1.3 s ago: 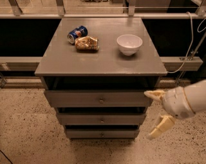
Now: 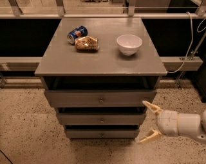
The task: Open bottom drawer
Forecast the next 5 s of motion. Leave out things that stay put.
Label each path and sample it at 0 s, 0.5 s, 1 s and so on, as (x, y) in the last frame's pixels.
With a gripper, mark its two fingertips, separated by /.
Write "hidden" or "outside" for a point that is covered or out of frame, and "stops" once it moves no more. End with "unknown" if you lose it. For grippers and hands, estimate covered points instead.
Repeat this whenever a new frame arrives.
robot gripper: (143, 102)/(137, 142) (136, 105)/(132, 144) (130, 108)/(127, 145) (129, 110)/(127, 147) (127, 114)/(129, 149) (129, 121)/(134, 154) (134, 127)/(136, 158) (132, 129)/(135, 158) (128, 129)/(132, 157) (124, 129)/(127, 156) (122, 128)/(124, 154)

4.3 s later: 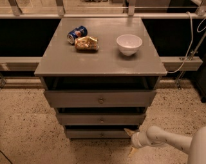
grey wooden drawer with knob: (102, 131) (102, 131) (102, 131) (102, 131) (102, 131) (102, 132) (102, 132) (102, 135) (102, 139) stops
robot gripper: (124, 129)/(128, 157) (122, 128)/(125, 154) (121, 127)/(122, 151) (121, 125)/(120, 147) (120, 125)/(117, 143) (119, 126)/(117, 143) (119, 127)/(117, 143) (119, 133)/(119, 150) (119, 142)/(120, 158) (118, 140)/(119, 157) (116, 139)/(118, 155)

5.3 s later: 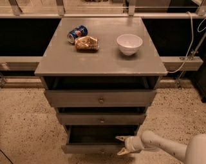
grey wooden drawer with knob: (102, 140) (102, 140) (102, 141) (102, 143) (102, 146) (102, 146) (102, 146) (102, 146) (102, 146) (102, 147) (102, 152)
robot gripper: (116, 137)/(117, 154) (115, 140)/(117, 156) (116, 143)/(119, 160) (118, 148)/(122, 163) (120, 151)/(123, 163) (118, 144)/(119, 151) (114, 139)/(114, 141) (111, 143)/(112, 144) (109, 147)/(109, 148) (111, 154)/(111, 156) (114, 160)/(115, 162)

